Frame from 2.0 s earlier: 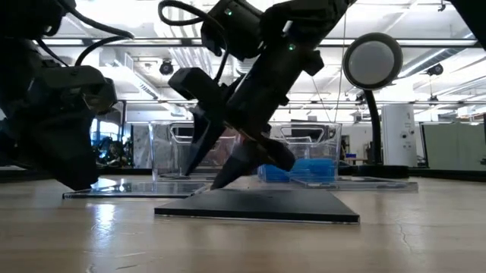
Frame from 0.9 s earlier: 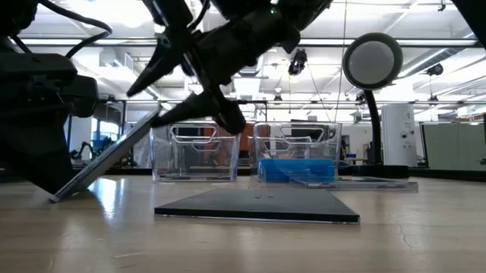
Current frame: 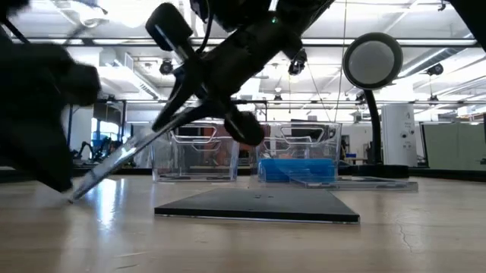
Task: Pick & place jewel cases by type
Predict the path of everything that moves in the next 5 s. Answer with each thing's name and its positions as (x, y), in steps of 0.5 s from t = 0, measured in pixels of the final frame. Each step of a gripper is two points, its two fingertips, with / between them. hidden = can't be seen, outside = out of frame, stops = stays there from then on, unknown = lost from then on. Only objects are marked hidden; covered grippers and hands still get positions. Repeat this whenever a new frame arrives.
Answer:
slim clear-lidded jewel case: (127, 155) (162, 148) (191, 147) (195, 172) (196, 177) stops
slim black jewel case: (262, 204) (262, 204) (262, 204) (262, 204) (262, 204) (262, 204) (269, 204) (199, 182) (235, 197) (249, 202) (250, 202)
robot's left gripper: (67, 182)/(72, 171) (23, 69)/(23, 41) (45, 66)/(48, 39) (46, 66)/(48, 40) (108, 97)/(113, 77) (160, 139)/(166, 121) (178, 197)/(185, 181) (154, 219)/(157, 208) (134, 233)/(135, 225) (155, 214)/(160, 201) (168, 212)/(172, 200)
robot's right gripper: (155, 127)/(155, 127) (202, 35)/(202, 36) (195, 124)/(196, 126) (205, 76)/(213, 85) (309, 36)/(318, 50) (344, 125)/(373, 147) (326, 183)/(363, 207) (262, 134)/(293, 161) (198, 79)/(228, 116) (272, 139)/(303, 158) (267, 186)/(300, 203)

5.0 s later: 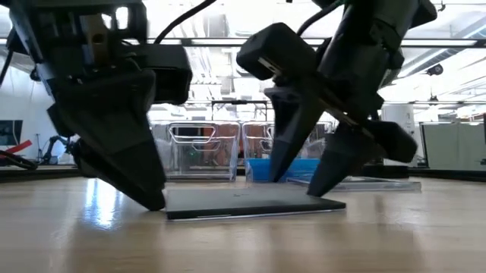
slim black jewel case: (250, 202) (210, 155) (202, 145) (193, 135) (216, 67) (194, 133) (197, 173) stops
thick clear jewel case: (353, 184) (353, 184) (353, 184) (353, 184) (353, 184) (353, 184) (353, 184) (353, 184) (353, 184) (339, 184) (329, 193)
robot's left gripper: (168, 212)/(172, 200) (123, 250)/(124, 243) (130, 245)/(132, 237) (115, 219)/(116, 209) (15, 168)/(25, 154) (33, 124)/(42, 105) (49, 110)/(57, 91) (80, 128)/(87, 115) (97, 127)/(104, 114) (97, 128)/(104, 114) (110, 130)/(119, 117)
robot's right gripper: (267, 186)/(300, 203) (226, 85)/(255, 119) (200, 105)/(233, 142) (209, 109)/(209, 110) (222, 61)/(222, 61) (196, 98)/(206, 111) (255, 60)/(273, 73) (400, 126)/(424, 123) (385, 163)/(410, 166) (354, 175)/(373, 183) (329, 131)/(348, 159)

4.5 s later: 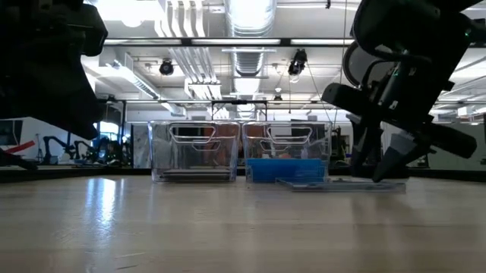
thick clear jewel case: (339, 184) (329, 193) (319, 201) (311, 199) (270, 198) (216, 165) (193, 177) (203, 176) (213, 175) (200, 155) (206, 159)
robot's left gripper: (97, 128)/(104, 114) (110, 130)/(119, 117) (181, 151)/(192, 135) (210, 201)/(223, 188) (172, 234)/(180, 227) (129, 263)/(135, 260) (128, 263)/(133, 260) (124, 259)/(129, 255) (129, 258)/(134, 255) outside outside
robot's right gripper: (354, 175)/(373, 183) (329, 131)/(348, 159) (407, 133)/(443, 164) (362, 159)/(422, 208) (297, 140)/(338, 187) (256, 70)/(291, 130) (260, 63)/(292, 117) (311, 171)/(350, 205) (282, 176)/(317, 211) (229, 52)/(253, 106) (183, 75)/(218, 143)

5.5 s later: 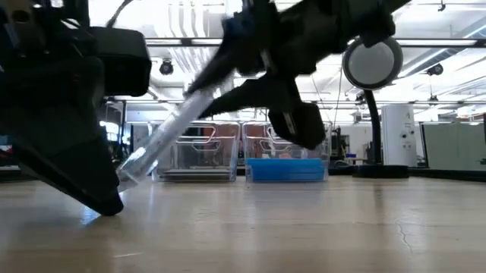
thick clear jewel case: (167, 136) (199, 56) (204, 132) (199, 162) (196, 168) stops
robot's left gripper: outside (7, 240)/(11, 230) (43, 211)/(53, 195) (57, 212)/(72, 196) (153, 102)/(154, 77) outside outside (101, 82)/(91, 67) (104, 63)/(94, 47) (114, 66)/(107, 51) (115, 68)/(107, 53)
robot's right gripper: (184, 88)/(193, 105) (208, 41)/(209, 43) (203, 87)/(213, 101) (256, 43)/(270, 75) outside outside outside (410, 55)/(399, 69) (403, 77)/(394, 87) (375, 96)/(374, 103) (375, 96)/(373, 103)

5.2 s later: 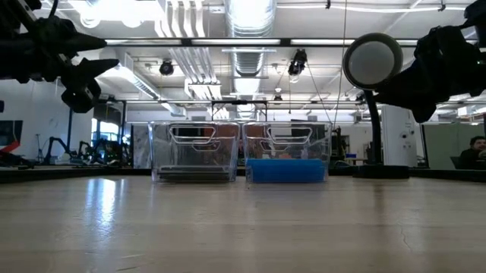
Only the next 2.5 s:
robot's right gripper: (374, 92)/(373, 99) (411, 30)/(397, 38) (395, 50)/(384, 58) stops

